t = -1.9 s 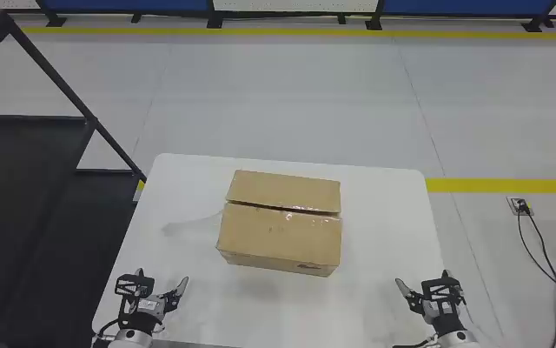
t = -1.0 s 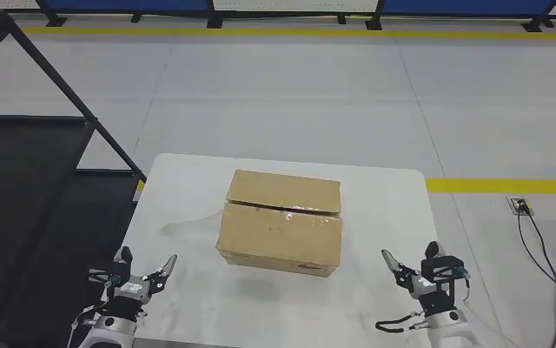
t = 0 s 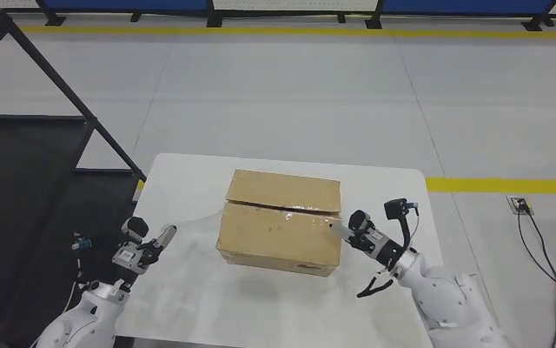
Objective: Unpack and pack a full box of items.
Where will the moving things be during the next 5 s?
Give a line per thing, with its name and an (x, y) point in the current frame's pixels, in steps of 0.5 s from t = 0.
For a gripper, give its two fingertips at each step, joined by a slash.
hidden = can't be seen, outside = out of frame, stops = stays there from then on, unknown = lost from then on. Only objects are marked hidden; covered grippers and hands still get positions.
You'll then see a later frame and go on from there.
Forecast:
cardboard box: (280, 223) (280, 223) (280, 223) (279, 227) (279, 232) (278, 236) (279, 231) (280, 226) stops
robot's left gripper: (136, 220)/(175, 229) (145, 215)/(179, 223) (154, 211)/(186, 220) (178, 219)/(211, 238) (194, 244)/(226, 274) (196, 245)/(228, 273) (197, 245)/(231, 275) (198, 246)/(231, 275) (196, 248)/(230, 277) (194, 245)/(228, 274) (151, 233)/(186, 254)
robot's right gripper: (330, 227)/(353, 216) (335, 218)/(346, 208) (350, 234)/(339, 217) (340, 302)/(326, 262) (336, 294)/(321, 268) (352, 235)/(327, 233) (331, 190)/(320, 214) (323, 146)/(319, 167) (310, 140)/(325, 160) (303, 136)/(310, 156) (265, 193)/(282, 209)

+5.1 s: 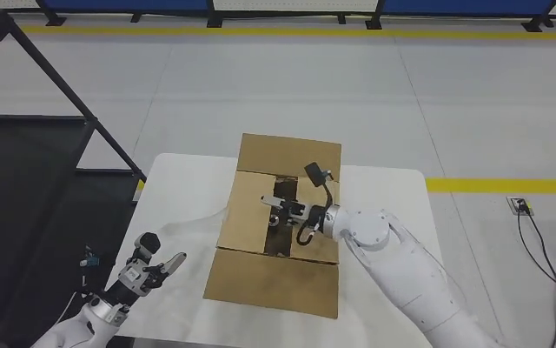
robot's left gripper: (150, 234)/(185, 256) (152, 239)/(186, 263) (166, 241)/(200, 267) (175, 223)/(215, 242) (162, 216)/(200, 225) (152, 231)/(188, 233) (150, 235)/(186, 235) (130, 209)/(166, 217) (228, 196)/(252, 210) (235, 204)/(255, 204) (280, 232)/(306, 227)
robot's right gripper: (262, 197)/(282, 212) (253, 195)/(270, 217) (244, 177)/(253, 202) (212, 177)/(221, 199) (209, 182)/(216, 198) (268, 179)/(257, 186) (330, 185)/(304, 187) (338, 193)/(319, 196) (392, 228)/(364, 216) (404, 229)/(371, 214) (440, 230)/(398, 216)

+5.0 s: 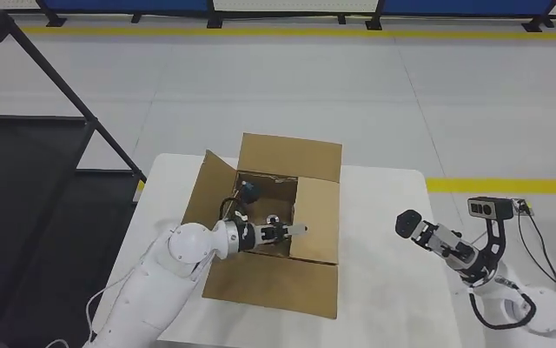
robot's left gripper: (280, 232)/(306, 227) (296, 226)/(321, 222) (320, 217)/(345, 220) (353, 229)/(385, 231) (358, 238)/(396, 241) (331, 193)/(363, 198) (192, 187)/(192, 190) (164, 205)/(150, 205) stops
robot's right gripper: (440, 230)/(398, 216) (453, 232)/(407, 216) (480, 233)/(426, 213) (535, 253)/(464, 223) (539, 251)/(469, 225) (498, 235)/(441, 208) (329, 219)/(335, 199) (300, 213)/(314, 200) (273, 234)/(312, 207) (280, 235)/(319, 209) (287, 236)/(325, 213)

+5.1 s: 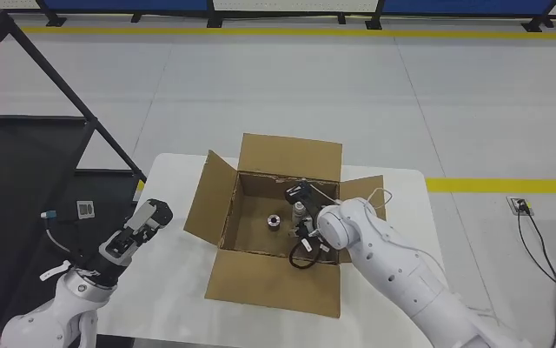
blue spray can: (307, 228) (310, 224) (312, 220) (371, 203) (417, 231) (410, 247) (408, 249) hidden hidden hidden (407, 250)
robot's left gripper: (164, 205)/(150, 205) (164, 205)/(150, 205) (164, 205)/(150, 205) (164, 205)/(150, 205) (164, 205)/(150, 205) (164, 205)/(150, 205) (164, 205)/(150, 205) (154, 203)/(140, 198) (80, 180)/(47, 161) (92, 183)/(65, 166) (111, 191)/(93, 178)
robot's right gripper: (287, 235)/(325, 213) (289, 235)/(316, 219) (295, 228)/(308, 220) (360, 199)/(379, 197) (418, 229)/(436, 233) (403, 241)/(419, 245) (391, 236)/(436, 245) (343, 206)/(399, 192) (274, 219)/(315, 201) (276, 219)/(315, 204) (280, 215)/(308, 204)

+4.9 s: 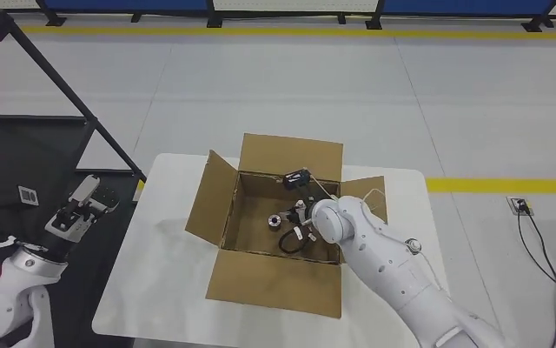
small white bottle: (300, 212) (305, 208) (334, 221) (399, 258) (417, 277) (411, 276) (410, 276) hidden (410, 276) stops
robot's left gripper: (111, 191)/(93, 178) (111, 191)/(93, 178) (135, 200)/(123, 189) (144, 204)/(133, 195) stops
robot's right gripper: (277, 217)/(311, 204) (288, 206)/(296, 203) (332, 205)/(343, 202) (415, 248)/(427, 250) (407, 274)/(417, 277) (395, 268)/(423, 275) (399, 218)/(463, 226) (260, 222)/(304, 192) (254, 233)/(292, 210) (257, 230)/(289, 214) (260, 217)/(268, 214)

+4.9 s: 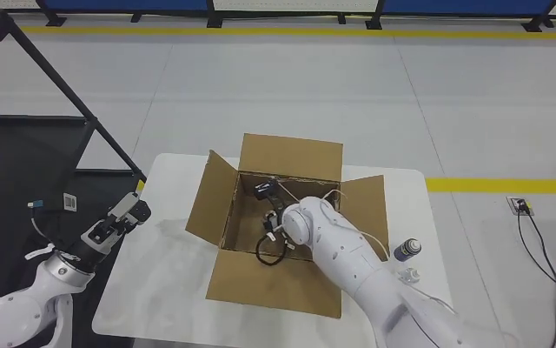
metal cylinder: (275, 223) (285, 215) (311, 213) (389, 242) (407, 286) (392, 306) (390, 302) stops
robot's right gripper: (264, 221)/(271, 218) (252, 209)/(260, 205) (300, 210)/(310, 206) (378, 240)/(389, 240) (396, 287)/(406, 288) (381, 304)/(391, 305) (384, 298)/(394, 300) (376, 296)/(399, 301) (373, 284)/(410, 290) (386, 219)/(411, 224) (372, 206)/(383, 209)

